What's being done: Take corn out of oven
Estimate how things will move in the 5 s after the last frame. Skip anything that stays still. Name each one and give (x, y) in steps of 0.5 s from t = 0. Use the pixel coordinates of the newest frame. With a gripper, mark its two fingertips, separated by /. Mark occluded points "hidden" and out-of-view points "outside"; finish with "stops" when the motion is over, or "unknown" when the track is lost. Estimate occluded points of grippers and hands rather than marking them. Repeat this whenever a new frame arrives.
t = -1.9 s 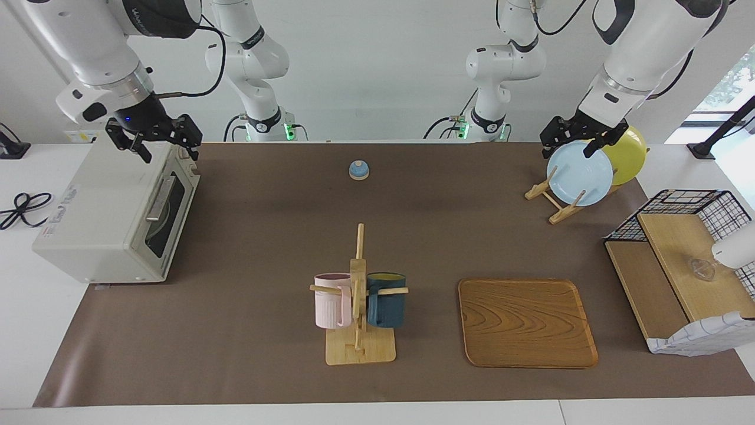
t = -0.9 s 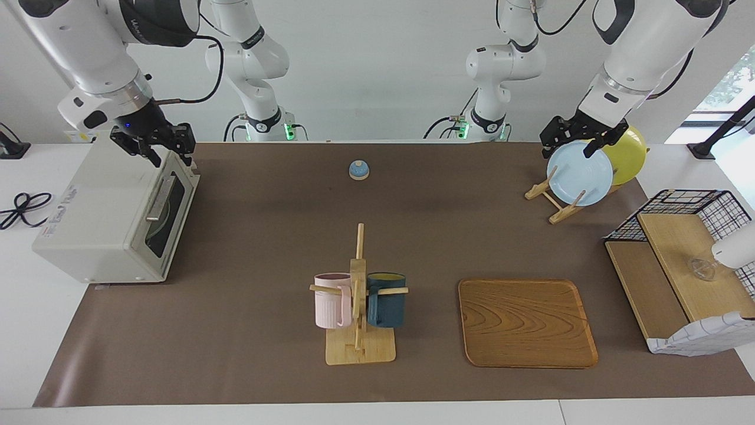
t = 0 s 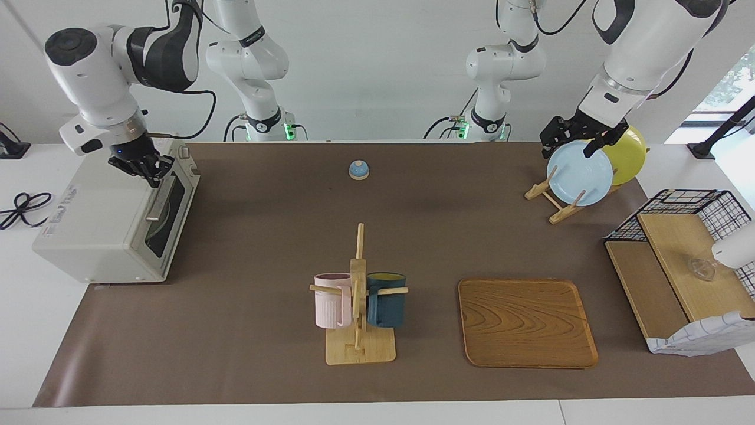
toaster oven door with glass window: (169, 214) (169, 214) (169, 214) (169, 214) (176, 215) (191, 219) (201, 226) (206, 231) stops
yellow corn cob: hidden hidden hidden hidden (145, 215) (151, 214) (159, 214) (166, 215) stops
robot's right gripper: (154, 184)/(155, 184) (155, 188)/(156, 188) (162, 194)/(163, 194) (161, 195)/(161, 195) (181, 200)/(181, 200) (218, 220)/(219, 220) (235, 236)/(236, 236) (242, 245)/(243, 245) (255, 240)/(258, 240) (208, 218)/(235, 218) (193, 222)/(215, 220)

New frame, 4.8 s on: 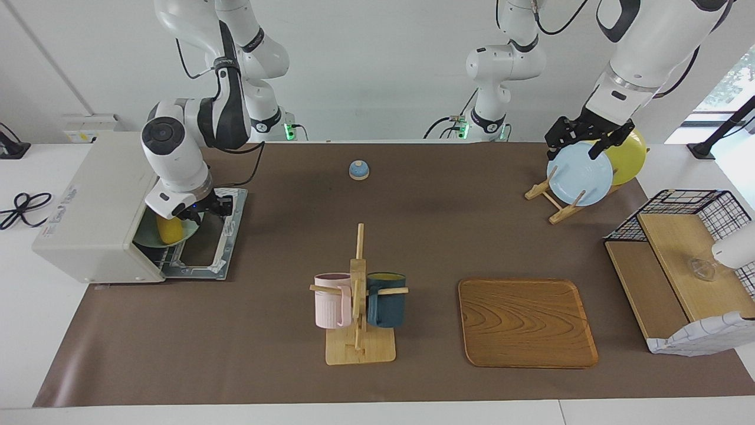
pale green plate: (164, 218) (166, 218) (165, 225) (203, 222) (286, 217) (348, 221) (362, 229) stops
yellow corn cob: (169, 215) (171, 216) (164, 223) (199, 222) (284, 217) (346, 220) (364, 228) stops
robot's left gripper: (554, 156)/(593, 154) (556, 156)/(594, 154) (556, 157)/(595, 155) (557, 158)/(596, 156) (557, 158)/(596, 156) (557, 158)/(596, 157) (556, 158)/(595, 157) (552, 159)/(591, 158) (489, 172)/(528, 176) (407, 203)/(443, 207) (366, 224)/(399, 226)
robot's right gripper: (198, 222)/(221, 220) (197, 223)/(215, 221) (196, 219)/(197, 219) (240, 213)/(241, 213) (321, 208)/(321, 208) (388, 225)/(389, 225) (389, 227)/(402, 230) (331, 221)/(360, 224) (270, 229)/(290, 232) (255, 234)/(257, 234) (243, 234)/(246, 234)

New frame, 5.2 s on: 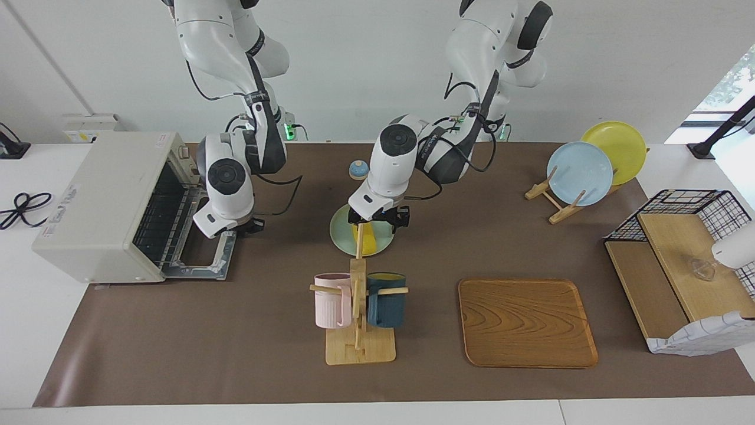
toaster oven door with glass window: (206, 233) (206, 232) (195, 223) (184, 217) (172, 214) stops
yellow corn cob: (365, 228) (365, 228) (365, 228) (365, 228) (367, 228) (416, 242) (478, 261) (519, 298) (529, 321) stops
robot's left gripper: (359, 230)/(391, 231) (350, 232)/(381, 233) (346, 232)/(376, 232) (346, 231)/(375, 231) (355, 234)/(374, 234) (400, 245)/(420, 243) (485, 276)/(506, 273) (521, 316)/(541, 314) (518, 330)/(538, 329) (514, 330)/(545, 330) (524, 309)/(560, 310)
robot's right gripper: (239, 234)/(242, 234) (238, 233)/(241, 233) (227, 217)/(231, 217) (183, 196)/(188, 196) (158, 183)/(171, 183) (154, 153)/(187, 153) (157, 151)/(202, 148) (160, 153)/(206, 150) (166, 155)/(212, 152) (166, 154)/(212, 152) (154, 154)/(200, 154)

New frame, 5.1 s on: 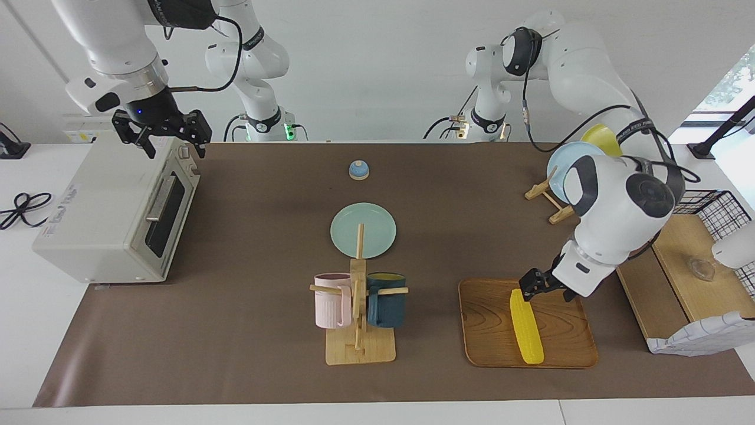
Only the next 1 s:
robot's left gripper: (529, 299)/(566, 299) (545, 207)/(585, 205) (539, 147)/(577, 143)

